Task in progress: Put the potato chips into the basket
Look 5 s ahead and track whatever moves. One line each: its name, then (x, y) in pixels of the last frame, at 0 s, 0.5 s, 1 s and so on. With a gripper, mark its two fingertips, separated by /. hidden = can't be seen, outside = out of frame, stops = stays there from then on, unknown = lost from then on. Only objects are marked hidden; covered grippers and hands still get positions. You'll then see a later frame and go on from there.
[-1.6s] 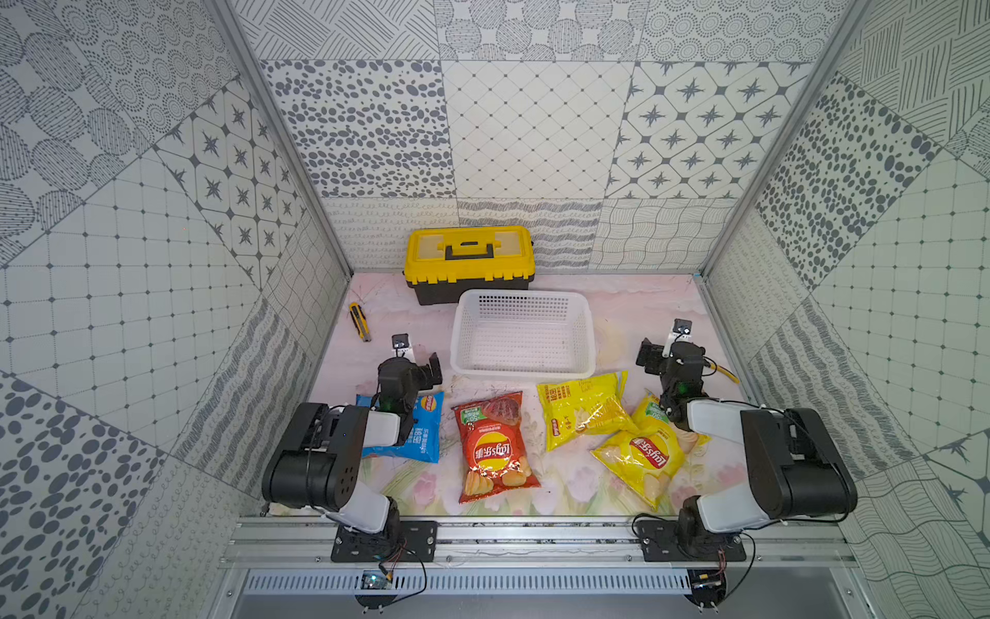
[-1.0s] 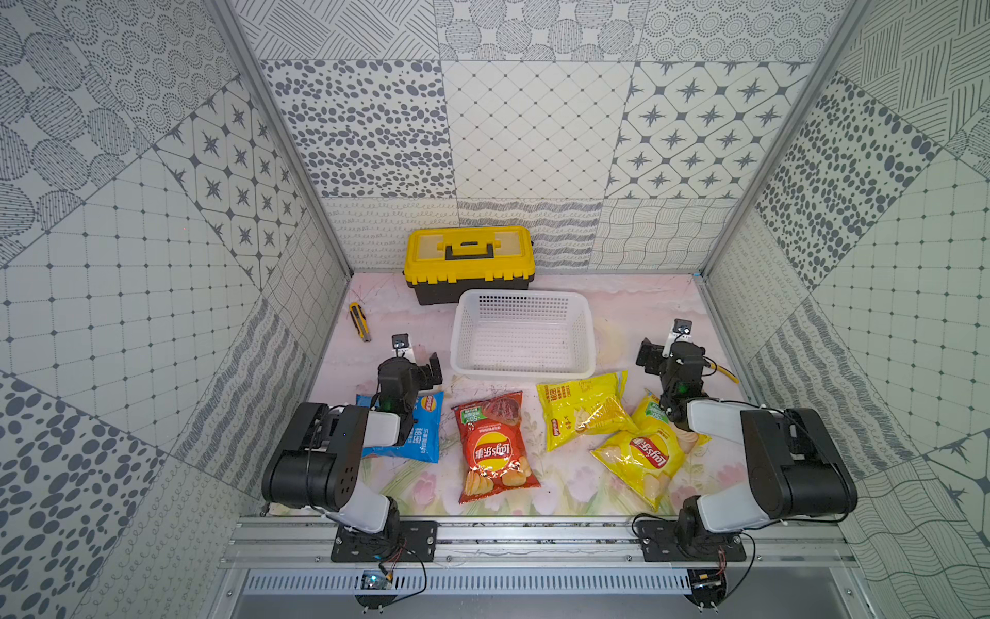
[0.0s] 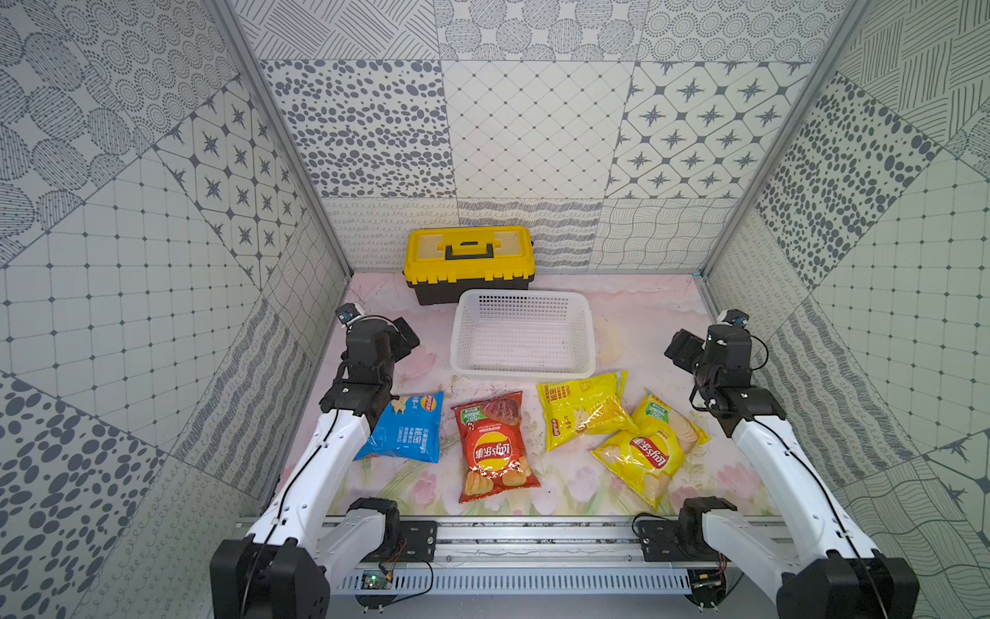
yellow chip bag: (583, 407) (583, 407) (583, 407) (583, 407) (583, 407) (585, 409) (587, 412) (601, 406) (618, 397) (621, 380) (603, 350)
robot's left gripper: (366, 343)/(402, 321) (423, 367)/(454, 352) (454, 400)/(486, 391) (467, 404)/(500, 395) (470, 405)/(503, 395) (471, 404)/(503, 394) (471, 404)/(503, 393) (472, 401)/(505, 391) (473, 400)/(506, 389) (477, 394)/(510, 383) (502, 360)/(528, 353)
robot's right gripper: (676, 335)/(710, 353) (631, 378)/(649, 389) (611, 398)/(630, 406) (609, 402)/(628, 407) (607, 399)/(623, 402) (610, 399)/(614, 400) (610, 406)/(611, 406) (623, 405)/(624, 406) (632, 387)/(633, 388) (641, 365)/(642, 365) (612, 324)/(613, 324)

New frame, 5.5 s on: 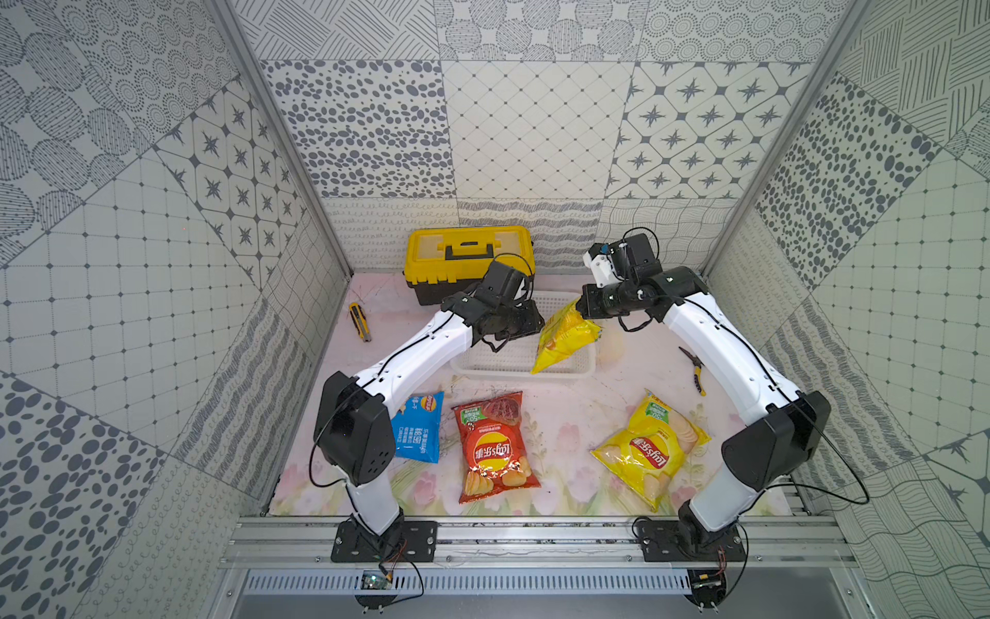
robot's left gripper: (533, 327)/(545, 324) (542, 344)/(551, 341) (539, 349)/(550, 345) (536, 348)/(547, 345) (535, 351)/(546, 347) (535, 352)/(546, 349) (536, 354)/(547, 350) (546, 353)/(557, 349) (541, 353)/(559, 348) (528, 350)/(549, 344) (505, 357)/(527, 350)
robot's right gripper: (576, 307)/(577, 307) (569, 304)/(570, 304) (571, 306)/(591, 306) (602, 323)/(624, 330) (598, 318)/(613, 325) (600, 318)/(607, 322) (601, 301)/(601, 302) (595, 290)/(596, 290) (593, 279)/(614, 292) (607, 279)/(630, 293) (579, 351)/(600, 356)

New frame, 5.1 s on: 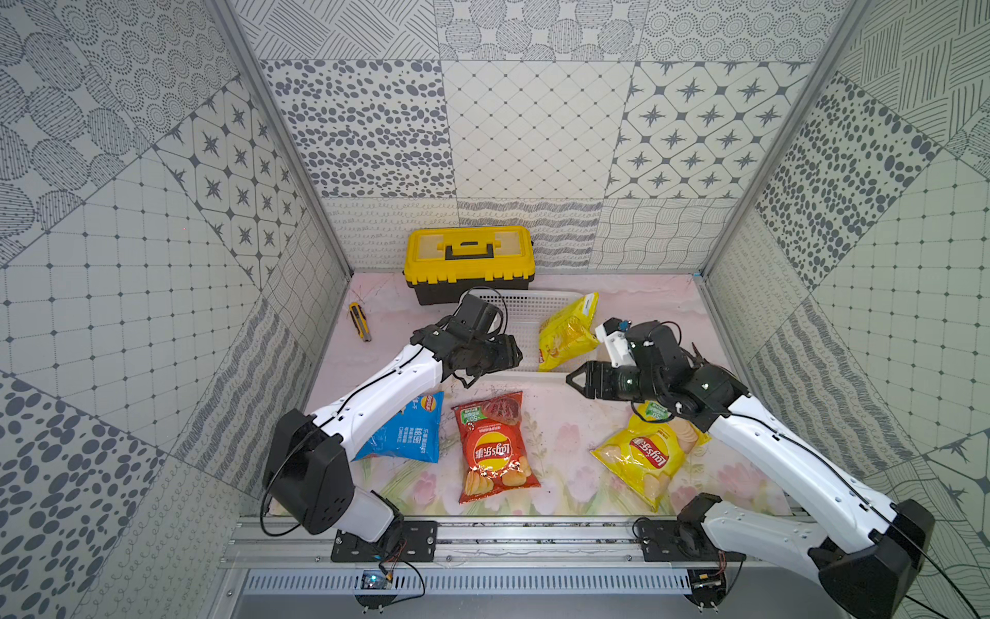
red chip bag: (493, 446) (493, 446) (493, 446) (492, 446) (489, 444) (507, 440) (521, 436) stops
robot's left gripper: (498, 363)/(521, 357) (464, 407)/(487, 399) (455, 416)/(478, 406) (454, 417)/(478, 407) (455, 419)/(478, 408) (457, 422)/(481, 413) (467, 424)/(492, 418) stops
robot's right gripper: (567, 380)/(587, 382) (537, 478)/(554, 474) (525, 487)/(542, 483) (527, 491)/(541, 488) (533, 481)/(536, 480) (562, 444)/(563, 444) (564, 445)/(581, 448) (567, 456)/(583, 464) (564, 449)/(575, 457) stops

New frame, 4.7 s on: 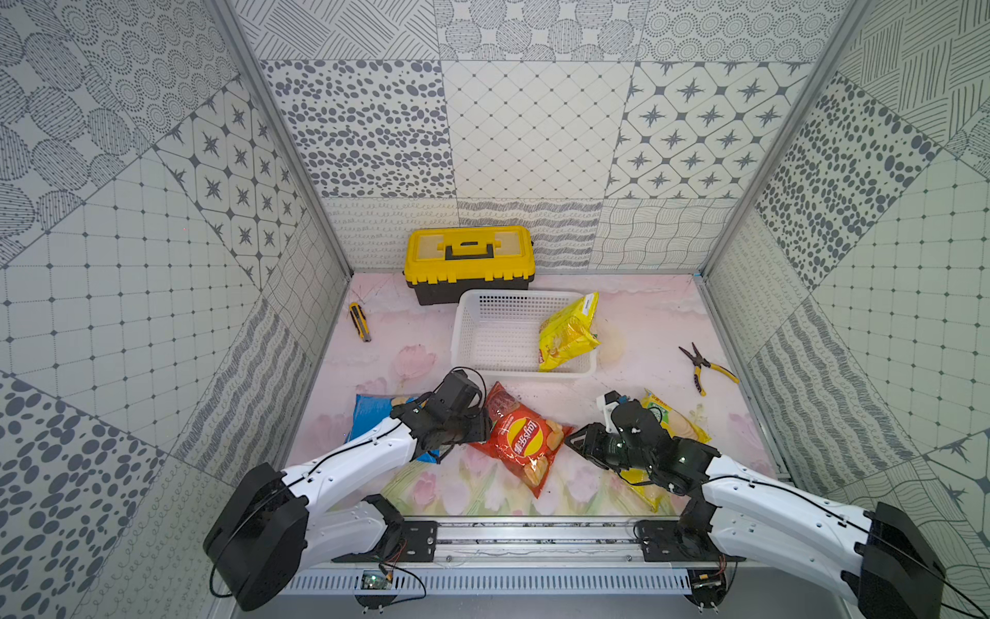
red chip bag: (521, 438) (521, 438) (521, 438) (531, 433) (541, 429) (551, 424) (539, 398) (545, 330) (544, 309) (534, 312) (537, 318)
robot's left gripper: (466, 428)/(490, 425) (467, 428)/(491, 425) (467, 429)/(492, 426) (468, 430)/(492, 426) (467, 431)/(491, 427) (463, 425)/(487, 420) (461, 415)/(486, 410) (472, 381)/(498, 375) (467, 346)/(493, 337) (485, 336)/(508, 329) (497, 342)/(518, 336)
robot's right gripper: (566, 441)/(574, 446) (558, 445)/(566, 450) (557, 446)/(565, 450) (557, 448)/(558, 448) (557, 436)/(558, 436) (554, 408)/(555, 408) (557, 383)/(558, 383) (560, 297)/(560, 297) (544, 275)/(545, 276) (540, 288)/(540, 289) (539, 306)/(539, 306)

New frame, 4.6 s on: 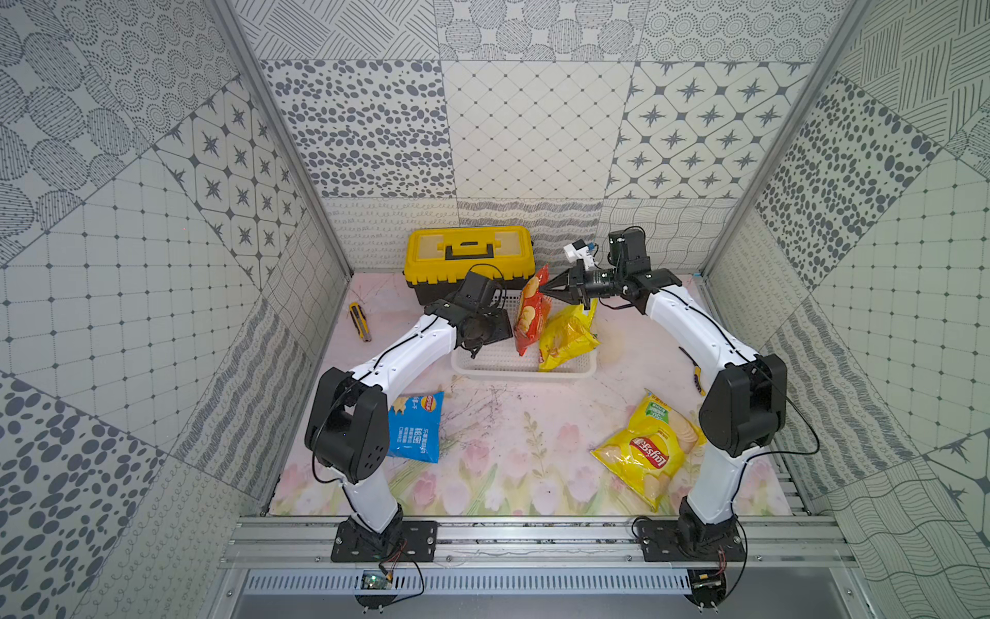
red chip bag: (532, 313) (538, 320) (544, 327) stops
robot's left gripper: (489, 336)/(511, 329) (498, 342)/(518, 336) (506, 345)/(526, 340) (513, 346)/(534, 342) (502, 345)/(526, 340) (488, 347)/(513, 341) (431, 376)/(460, 366) (399, 422)/(426, 402) stops
robot's right gripper: (540, 289)/(540, 290) (540, 310)/(541, 310) (548, 296)/(558, 309) (573, 262)/(584, 280) (590, 289)/(601, 304) (582, 308)/(593, 320) (478, 419)/(497, 416) (442, 431)/(462, 434) (423, 438)/(443, 441) (424, 443)/(441, 447) (420, 438)/(425, 440)

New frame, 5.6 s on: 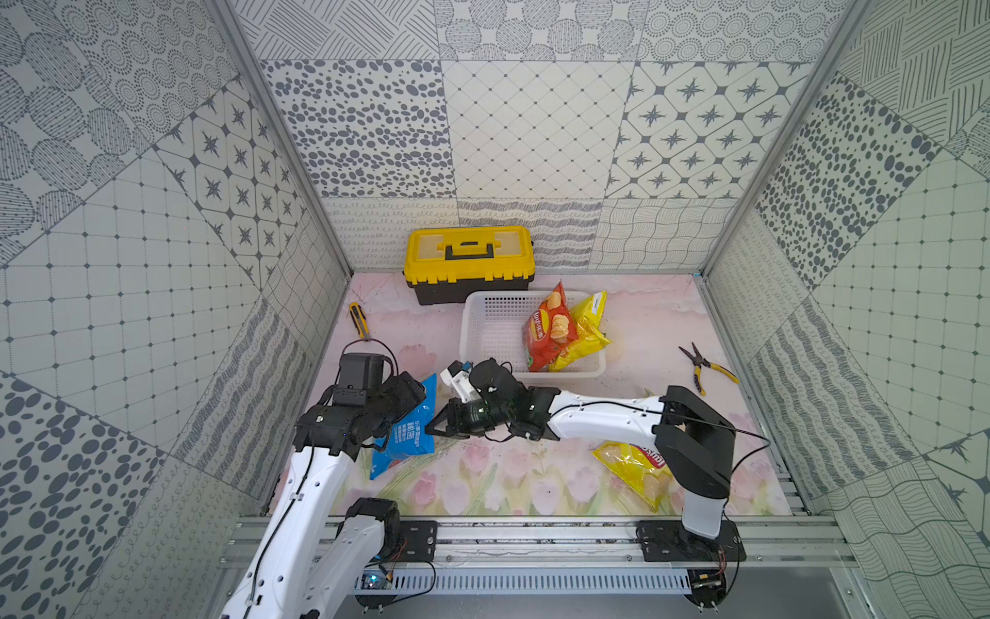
blue chip bag: (401, 424) (453, 426) (468, 359) (485, 318) (506, 320) (525, 327) stops
robot's left gripper: (396, 410)/(421, 387) (396, 412)/(419, 391) (398, 409)/(420, 387) (431, 370)/(450, 350) (467, 341)/(485, 325) (496, 343)/(515, 331) (501, 346)/(519, 334) (499, 344)/(518, 332) (483, 347)/(504, 335) (483, 403)/(506, 393) (557, 450)/(581, 444)
robot's right gripper: (425, 431)/(426, 431) (442, 422)/(442, 422) (460, 355)/(461, 355) (483, 288)/(483, 288) (506, 306)/(507, 307) (529, 321)/(529, 321) (530, 311)/(539, 316) (562, 295)/(578, 301) (617, 355)/(637, 365) (624, 391)/(644, 404) (624, 390)/(643, 404)

